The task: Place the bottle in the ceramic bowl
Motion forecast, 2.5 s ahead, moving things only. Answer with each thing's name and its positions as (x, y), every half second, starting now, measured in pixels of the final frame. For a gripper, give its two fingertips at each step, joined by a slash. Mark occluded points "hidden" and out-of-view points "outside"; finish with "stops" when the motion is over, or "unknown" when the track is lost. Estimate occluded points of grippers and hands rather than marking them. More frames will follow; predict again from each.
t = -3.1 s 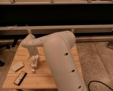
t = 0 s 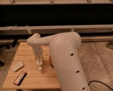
small clear bottle with white cap: (40, 62) (41, 60) (45, 58) (50, 57) (54, 57) (57, 59)
robot's right gripper: (39, 59)/(40, 58) (40, 57)/(41, 56) (45, 54)/(46, 54) (50, 53)/(53, 53) (50, 53)/(60, 54) (52, 54)/(62, 55)

